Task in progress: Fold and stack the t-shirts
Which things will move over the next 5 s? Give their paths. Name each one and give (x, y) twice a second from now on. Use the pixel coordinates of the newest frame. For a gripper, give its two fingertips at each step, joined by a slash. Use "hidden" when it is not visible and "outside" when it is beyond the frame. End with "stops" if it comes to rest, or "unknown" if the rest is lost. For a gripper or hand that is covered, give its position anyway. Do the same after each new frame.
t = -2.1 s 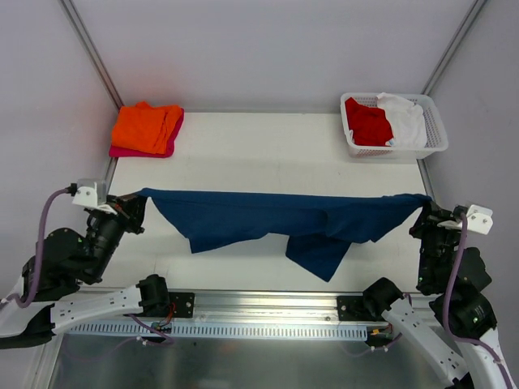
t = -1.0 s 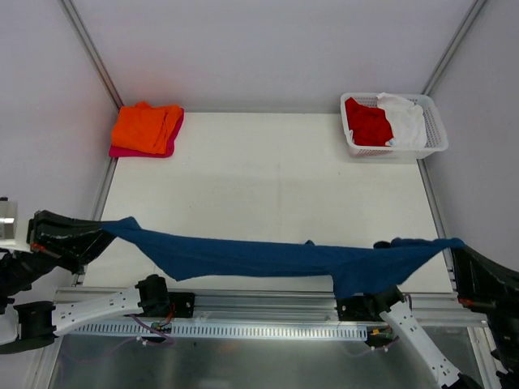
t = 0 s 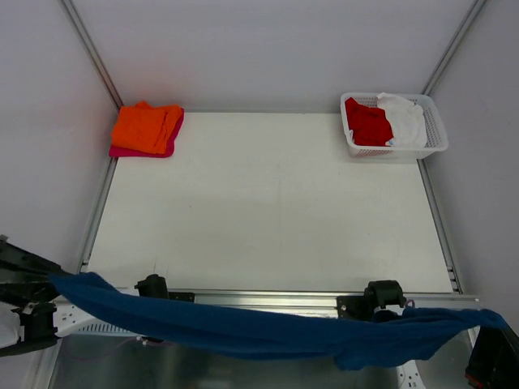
dark blue t-shirt: (276, 328) (296, 286) (281, 273) (285, 272) (287, 259) (284, 237) (281, 225) (282, 216) stops
robot's left gripper: (82, 280)/(82, 280) (173, 232)/(173, 232) (185, 206)/(185, 206) (223, 194)/(223, 194) (221, 170)/(221, 170) (203, 164)/(203, 164) (189, 152)/(189, 152) (193, 140)/(195, 140) (179, 128)/(203, 132) (198, 137)/(224, 143) (197, 172)/(223, 179)
robot's right gripper: (490, 299)/(490, 299) (421, 215)/(421, 215) (377, 216)/(377, 216) (372, 204)/(372, 204) (367, 196)/(367, 196) (362, 173)/(362, 173) (360, 160)/(360, 160) (360, 153)/(361, 154) (349, 145)/(375, 149) (365, 146)/(393, 155) (348, 186)/(374, 195)

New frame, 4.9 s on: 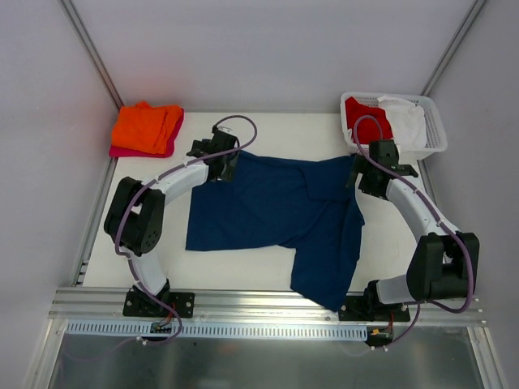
robot's left gripper: (197, 168)/(222, 175) (192, 182)/(219, 186) (194, 184)/(219, 189) stops
robot's right gripper: (352, 186)/(379, 195) (336, 178)/(360, 186) (335, 169)/(358, 176) (335, 193)/(358, 201) (331, 179)/(353, 187) (331, 182)/(353, 190) (330, 188)/(352, 197) (325, 188)/(347, 196) (326, 184)/(349, 191) stops

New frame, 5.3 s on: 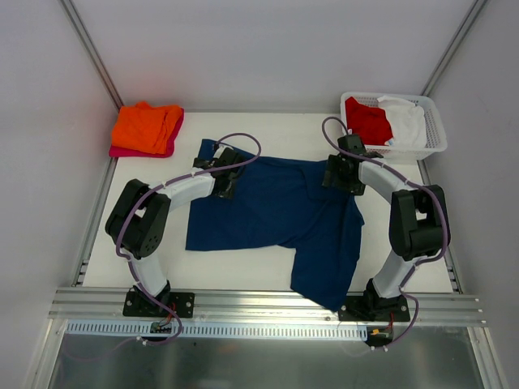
robot's left gripper: (195, 186)/(220, 192) (195, 186)/(220, 192) (195, 186)/(220, 192) (196, 186)/(220, 192) (196, 186)/(221, 192) (196, 186)/(221, 192) (196, 187)/(220, 193) (196, 187)/(220, 193) (195, 188)/(220, 194) (195, 188)/(220, 194) (205, 193)/(230, 201)
robot's right gripper: (326, 188)/(348, 193) (334, 193)/(334, 193) (326, 190)/(343, 194) (330, 185)/(347, 189) (332, 187)/(349, 191) (333, 190)/(348, 194) (334, 192)/(347, 195) (338, 194)/(347, 196) (342, 195)/(342, 195) (339, 177)/(339, 177) (330, 151)/(330, 151)

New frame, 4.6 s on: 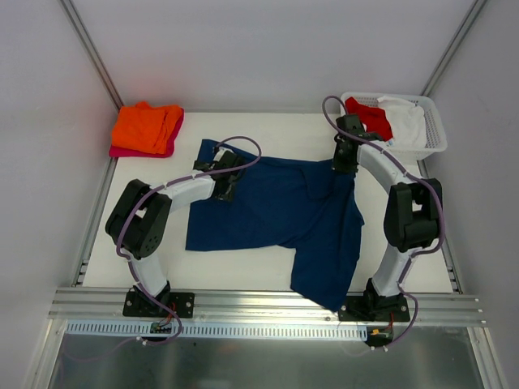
robot's left gripper: (195, 189)/(220, 195) (208, 194)/(232, 203) (213, 193)/(238, 202) (215, 195)/(240, 205) (217, 195)/(241, 205) (211, 186)/(236, 196) (195, 167)/(222, 171) (215, 156)/(240, 162) (210, 152)/(234, 157) (206, 156)/(230, 159) (220, 160)/(223, 160)
robot's right gripper: (338, 172)/(338, 172) (330, 149)/(330, 149) (338, 130)/(338, 130) (332, 118)/(332, 118) (330, 100)/(333, 101) (310, 106)/(329, 117) (342, 134)/(367, 146) (342, 189)/(368, 199) (344, 201)/(370, 211) stops

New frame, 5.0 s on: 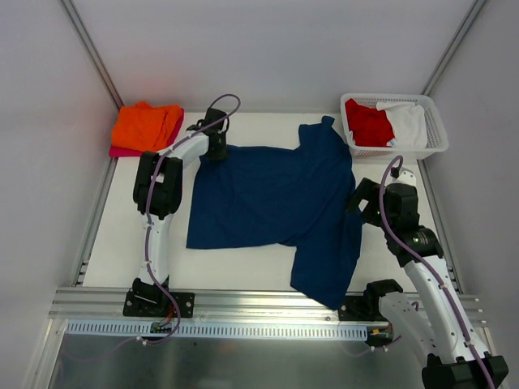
dark blue t-shirt: (285, 203) (285, 203) (285, 203) (283, 203) (271, 199) (263, 191) stops
robot's left gripper: (220, 160)/(223, 160) (217, 160)/(219, 159) (218, 161)/(218, 161) (216, 162)/(216, 162) (202, 157)/(202, 157) (195, 144)/(209, 141) (196, 146)/(221, 145) (170, 211)/(197, 203) (177, 231)/(201, 219) (182, 229)/(205, 218) (185, 229)/(209, 218)
robot's right gripper: (346, 199)/(372, 209) (348, 199)/(374, 209) (349, 198)/(376, 208) (350, 198)/(377, 208) (350, 196)/(376, 206) (347, 194)/(373, 204) (345, 191)/(372, 201) (336, 209)/(362, 220) (311, 247)/(333, 259) (287, 267)/(314, 278) (314, 276)/(340, 289)

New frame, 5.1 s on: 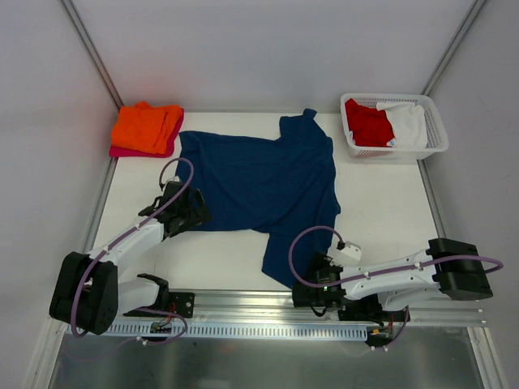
robot's left gripper: (185, 228)/(209, 218) (186, 227)/(211, 217) (186, 227)/(210, 218) (187, 228)/(211, 219) (186, 228)/(211, 219) (186, 228)/(211, 219) (174, 227)/(198, 217) (176, 235)/(192, 226) (158, 243)/(178, 230) (164, 238)/(179, 222) (168, 228)/(177, 216)
robot's right gripper: (312, 275)/(339, 288) (281, 265)/(307, 278) (296, 268)/(323, 280) (294, 268)/(319, 278) (288, 269)/(305, 275) (291, 272)/(291, 272) (287, 272)/(287, 272) (287, 271)/(288, 272) (293, 272)/(293, 272) (302, 270)/(302, 270) (303, 270)/(303, 270)

